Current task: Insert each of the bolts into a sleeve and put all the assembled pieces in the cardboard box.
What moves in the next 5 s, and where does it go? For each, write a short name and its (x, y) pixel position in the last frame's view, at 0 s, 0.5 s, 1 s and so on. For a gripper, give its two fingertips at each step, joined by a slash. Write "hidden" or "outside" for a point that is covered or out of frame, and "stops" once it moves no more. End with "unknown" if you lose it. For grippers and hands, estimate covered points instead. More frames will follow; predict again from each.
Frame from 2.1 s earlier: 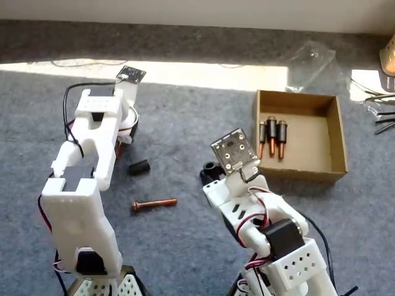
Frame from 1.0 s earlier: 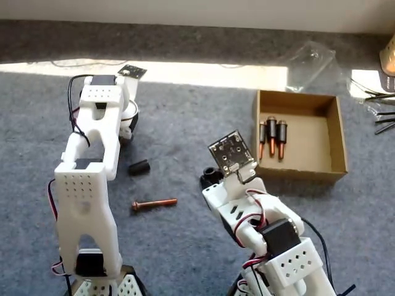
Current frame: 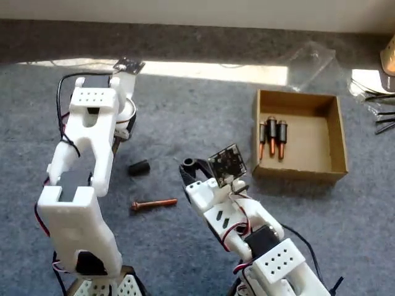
copper bolt: (118, 139) hidden hidden hidden hidden (176, 118) (172, 126) (175, 132) (181, 134) (181, 138) (182, 138)
black sleeve: (189, 167) (187, 164) (186, 161) stops
left gripper: (115, 128)/(123, 129) (114, 120)/(123, 122) (113, 113)/(122, 115) (118, 107)/(127, 110) (142, 110)/(153, 112) (167, 112)/(179, 114) (165, 117)/(179, 118) (169, 121)/(183, 123) (175, 125)/(189, 126) (175, 128)/(189, 129) (176, 128)/(190, 130)
right gripper: (181, 166)/(196, 161) (179, 164)/(194, 158) (177, 161)/(192, 154) (176, 158)/(191, 152) stops

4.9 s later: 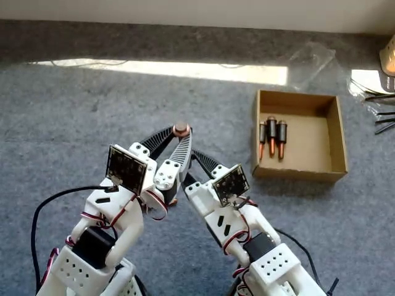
copper bolt: (181, 138) (186, 141) (185, 142) (185, 145) (185, 146) (185, 149) (185, 153) (185, 157) (191, 157) (197, 159) (246, 146)
black sleeve: (185, 159) hidden hidden hidden hidden (186, 157) (185, 158) (185, 158) (191, 157) (198, 160) (246, 146)
left gripper: (175, 128)/(189, 129) (180, 131)/(193, 134) (179, 133)/(193, 136) (179, 136)/(192, 139) (179, 137)/(192, 140) (180, 141)/(193, 143) (179, 138)/(199, 142) (176, 133)/(201, 141) (133, 118)/(148, 120) (101, 123)/(107, 123) (103, 140)/(106, 139)
right gripper: (177, 158)/(191, 151) (177, 158)/(191, 151) (177, 158)/(191, 151) (177, 158)/(191, 151) (177, 158)/(191, 151) (178, 158)/(192, 150) (178, 157)/(193, 150) (177, 158)/(192, 151) (183, 155)/(199, 149) (190, 156)/(206, 151) (238, 143)/(253, 140)

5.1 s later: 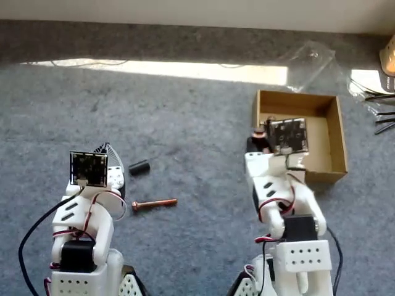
copper bolt: (257, 143) (294, 122) hidden (294, 139) (294, 140) (294, 141) (294, 141) hidden hidden (294, 141) (294, 141)
black sleeve: (258, 142) (295, 122) hidden hidden (294, 134) (294, 134) hidden hidden hidden (294, 134) (294, 134)
left gripper: (104, 144)/(108, 143) (106, 149)/(110, 148) (107, 151)/(112, 150) (107, 151)/(112, 150) (107, 151)/(112, 150) (107, 151)/(112, 150) (107, 151)/(112, 150) (107, 151)/(112, 150) (107, 153)/(111, 151) (93, 155)/(97, 154) (74, 159)/(79, 158)
right gripper: (249, 139)/(265, 137) (288, 120)/(304, 120) (295, 123)/(309, 124) (289, 133)/(301, 134) (287, 131)/(302, 133) (282, 118)/(300, 119) (266, 104)/(285, 102) (244, 109)/(263, 105) (217, 134)/(235, 127) (198, 158)/(214, 148) (178, 168)/(190, 155)

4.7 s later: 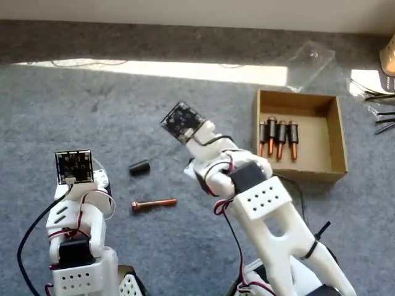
left gripper: (85, 156)/(90, 155) (67, 161)/(72, 160) (57, 170)/(61, 168) (57, 170)/(61, 168) (57, 170)/(61, 168) (57, 170)/(61, 169) (56, 170)/(60, 169) (56, 170)/(60, 169) (53, 171)/(58, 170) (45, 174)/(49, 172) (31, 180)/(36, 178)
right gripper: (189, 168)/(202, 156) (171, 168)/(181, 155) (149, 166)/(152, 149) (148, 168)/(148, 151) (147, 170)/(145, 153) (146, 172)/(140, 155) (144, 174)/(137, 157) (142, 172)/(138, 154) (141, 167)/(139, 149) (140, 166)/(138, 148) (139, 170)/(135, 152)

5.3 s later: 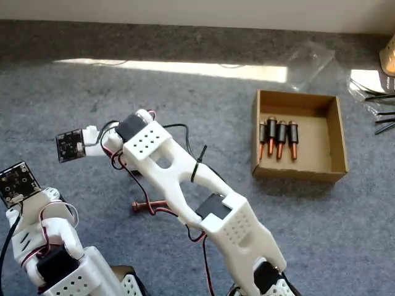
black sleeve: (139, 168) hidden hidden hidden hidden hidden hidden hidden (210, 133) (223, 155) (223, 167)
right gripper: (139, 172)/(134, 154) (142, 176)/(135, 158) (142, 175)/(135, 160) (141, 174)/(136, 161) (146, 166)/(144, 155) (159, 147)/(162, 137) (172, 127)/(180, 118) (187, 121)/(199, 113) (206, 135)/(218, 128) (218, 157)/(230, 152) (218, 169)/(230, 163)

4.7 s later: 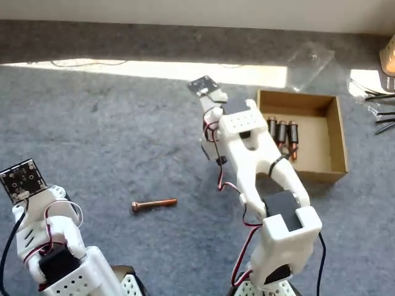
black sleeve: (222, 158) (225, 172) (225, 173) (226, 174) (226, 174) (225, 176) (227, 175) (231, 168) (234, 169) (237, 171) (239, 173)
left gripper: (34, 179)/(38, 177) (34, 179)/(38, 177) (34, 179)/(38, 177) (35, 180)/(39, 177) (36, 180)/(41, 178) (36, 180)/(41, 178) (36, 180)/(41, 178) (36, 180)/(41, 178) (47, 179)/(51, 177) (57, 177)/(61, 176) (65, 176)/(70, 175)
right gripper: (217, 160)/(228, 155) (219, 175)/(231, 169) (220, 175)/(231, 170) (220, 176)/(232, 170) (221, 177)/(232, 171) (220, 179)/(231, 172) (222, 178)/(233, 172) (225, 170)/(238, 165) (227, 172)/(241, 166) (229, 173)/(244, 168) (231, 175)/(246, 170)

